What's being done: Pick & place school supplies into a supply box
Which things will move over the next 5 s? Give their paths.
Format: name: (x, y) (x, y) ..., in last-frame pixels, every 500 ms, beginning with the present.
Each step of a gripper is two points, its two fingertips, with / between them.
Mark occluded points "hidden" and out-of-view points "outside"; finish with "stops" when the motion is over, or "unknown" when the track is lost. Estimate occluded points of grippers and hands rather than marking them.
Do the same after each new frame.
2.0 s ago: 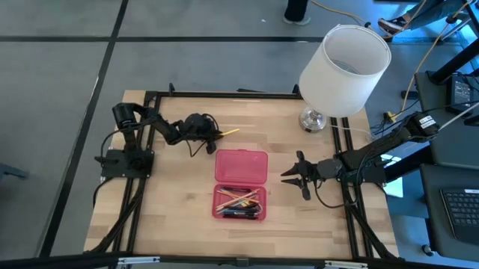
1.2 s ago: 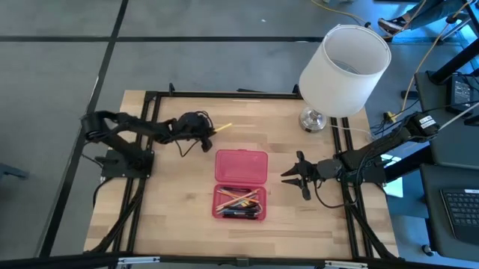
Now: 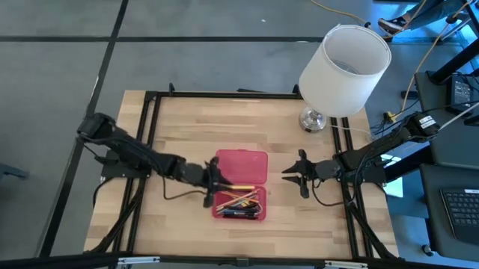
pink plastic supply box: (240, 185) (240, 185) (240, 185) (240, 185) (240, 185) (240, 185) (240, 185) (240, 185) (241, 187) (242, 194) (244, 200)
yellow pen: (239, 188) (241, 200) (238, 200) (235, 204) stops
robot's left gripper: (233, 185)/(233, 187) (233, 198)/(233, 200) (233, 198)/(233, 201) (233, 205)/(233, 209) (225, 221)/(223, 225) (220, 224)/(219, 228) (220, 226)/(220, 230) (220, 223)/(220, 227) (220, 223)/(220, 227) (221, 219)/(221, 223) (223, 217)/(223, 221)
robot's right gripper: (282, 178)/(282, 173) (282, 175)/(282, 171) (281, 164)/(283, 160) (281, 158)/(283, 154) (280, 155)/(282, 150) (281, 147)/(284, 143) (282, 139)/(285, 136) (272, 146)/(275, 143) (257, 152)/(259, 148) (257, 176)/(256, 171) (253, 187)/(252, 182)

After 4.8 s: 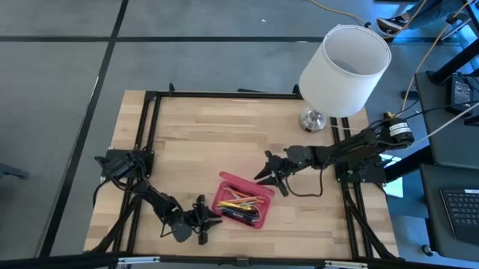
pink plastic supply box: (243, 200) (244, 200) (244, 197) (245, 198) (249, 200) (254, 201) (254, 198) (254, 194) stops
yellow pen: (234, 205) (234, 206) (234, 206) (236, 207) (241, 209) (245, 211) stops
robot's left gripper: (222, 217)/(223, 221) (222, 219)/(222, 223) (211, 203)/(212, 207) (210, 192)/(211, 195) (220, 200)/(222, 203) (223, 203)/(224, 207) (213, 176)/(215, 179) (210, 130)/(212, 133) (224, 112)/(225, 115) (231, 114)/(232, 117) (233, 111)/(234, 114)
robot's right gripper: (256, 184)/(254, 179) (255, 185)/(254, 180) (261, 179)/(260, 174) (260, 183)/(258, 178) (260, 178)/(259, 172) (263, 175)/(262, 170) (272, 179)/(271, 173) (285, 181)/(284, 176) (297, 161)/(297, 156) (295, 159)/(296, 154) (295, 157)/(296, 152)

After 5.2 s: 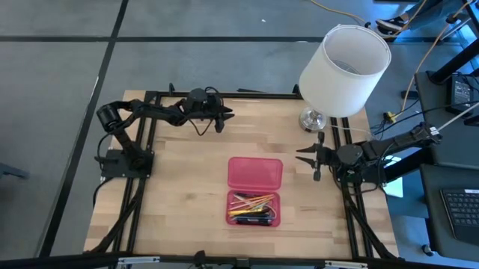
robot's left gripper: (233, 111)/(235, 115) (233, 112)/(235, 119) (234, 115)/(236, 122) (237, 99)/(239, 107) (242, 100)/(242, 107) (239, 98)/(240, 106) stops
robot's right gripper: (295, 157)/(296, 151) (299, 142)/(301, 137) (300, 138)/(303, 133) (301, 135)/(304, 130) (301, 135)/(304, 131) (302, 135)/(304, 131) (303, 132)/(306, 128) stops

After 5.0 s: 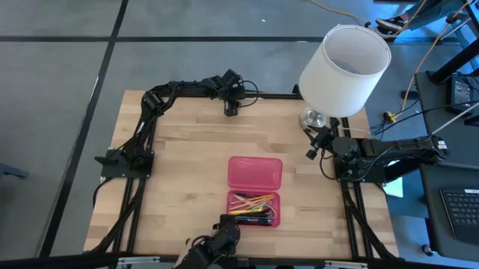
pale pink pencil: (249, 99) (249, 99) (249, 100) (249, 100) (247, 101) (238, 106) (233, 116) (232, 123) (232, 130) (232, 135) (232, 136)
robot's left gripper: (240, 98)/(241, 103) (240, 96)/(240, 101) (236, 99)/(236, 104) (240, 104)/(240, 106) (237, 106)/(237, 107) (217, 119)/(217, 119) (218, 133)/(218, 133) (219, 135)/(219, 135) (217, 139)/(217, 139) (220, 144)/(220, 144) (219, 143)/(220, 145)

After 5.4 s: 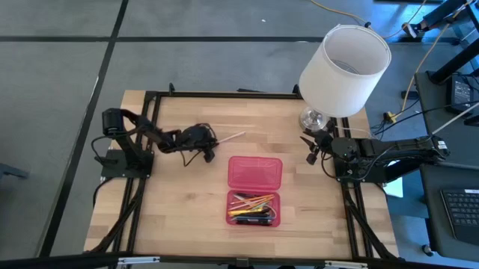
pale pink pencil: (231, 137) (231, 137) (231, 137) (228, 138) (224, 133) (232, 138) (250, 172) (259, 195) (255, 200) (253, 206) (251, 207)
robot's left gripper: (215, 142)/(217, 145) (218, 141)/(220, 144) (221, 142)/(223, 145) (220, 144)/(221, 144) (214, 139)/(214, 140) (220, 130)/(220, 130) (245, 169)/(245, 170) (248, 196)/(248, 197) (243, 200)/(243, 201) (245, 198)/(244, 202) (233, 222)/(232, 224)
robot's right gripper: (300, 136)/(303, 132) (300, 137)/(303, 133) (300, 137)/(302, 133) (300, 137)/(302, 133) (300, 137)/(302, 133) (299, 137)/(302, 133) (299, 137)/(302, 132) (297, 143)/(299, 138) stops

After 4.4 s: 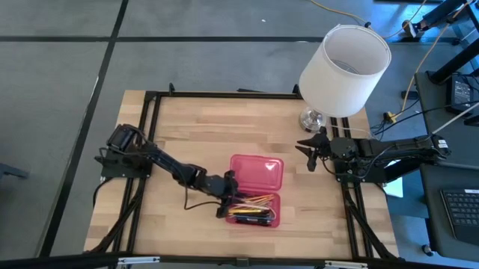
pink plastic supply box: (254, 191) (254, 191) (254, 191) (254, 191) (254, 191) (257, 194) (259, 201) (257, 206) (254, 209) stops
robot's left gripper: (244, 199)/(244, 202) (236, 219)/(235, 222) (225, 231)/(225, 231) (230, 234)/(230, 234) (232, 228)/(232, 228) (234, 225)/(234, 225) (236, 220)/(236, 220) (237, 219)/(237, 219) (234, 227)/(234, 227) (234, 225)/(234, 225) (237, 209)/(237, 209)
robot's right gripper: (295, 146)/(297, 142) (295, 146)/(297, 142) (297, 140)/(300, 136) (291, 147)/(293, 143) (281, 157)/(282, 153) (277, 167)/(277, 163) (276, 186)/(275, 182) (268, 201)/(266, 196) (258, 214)/(256, 209) stops

